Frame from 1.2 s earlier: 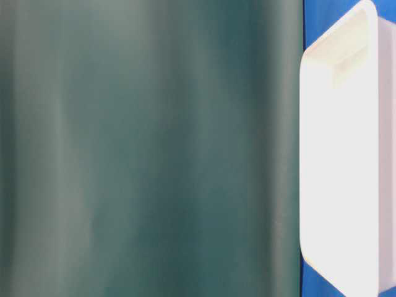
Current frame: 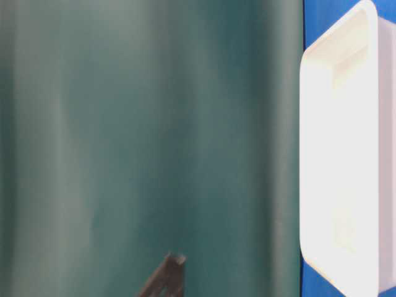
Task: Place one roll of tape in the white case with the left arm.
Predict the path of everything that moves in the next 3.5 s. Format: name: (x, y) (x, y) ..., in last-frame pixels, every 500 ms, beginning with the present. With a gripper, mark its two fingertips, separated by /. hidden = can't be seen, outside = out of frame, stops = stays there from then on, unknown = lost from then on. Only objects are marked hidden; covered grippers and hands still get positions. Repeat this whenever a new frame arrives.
red tape roll: hidden hidden hidden hidden hidden (313, 162) (336, 173) (359, 172)
black and white gripper: (170, 255)/(183, 259) (317, 187)/(349, 207) outside outside outside (327, 159)/(338, 161) (347, 167)/(356, 168) (362, 167)/(374, 164)

